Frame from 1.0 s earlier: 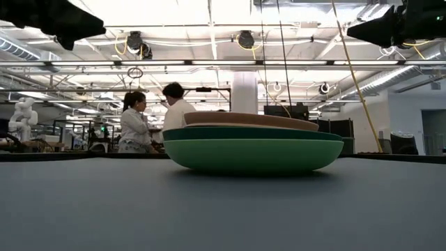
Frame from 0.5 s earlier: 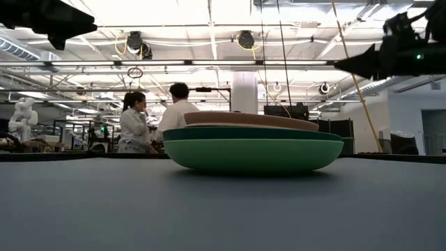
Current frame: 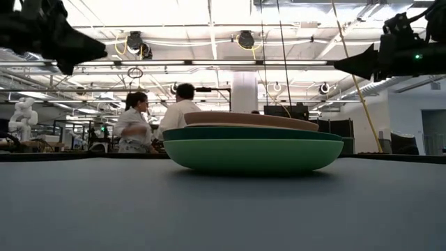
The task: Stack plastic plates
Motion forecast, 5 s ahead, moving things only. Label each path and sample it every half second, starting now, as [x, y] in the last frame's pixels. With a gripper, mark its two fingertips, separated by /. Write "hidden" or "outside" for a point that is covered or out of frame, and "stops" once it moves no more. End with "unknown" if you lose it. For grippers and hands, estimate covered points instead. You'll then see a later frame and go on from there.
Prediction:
robot's left gripper: [106, 52]/[104, 45] [113, 71]/[110, 64] [114, 74]/[112, 69] stops
robot's right gripper: [335, 70]/[335, 72] [335, 71]/[335, 72] [335, 82]/[336, 84] stops

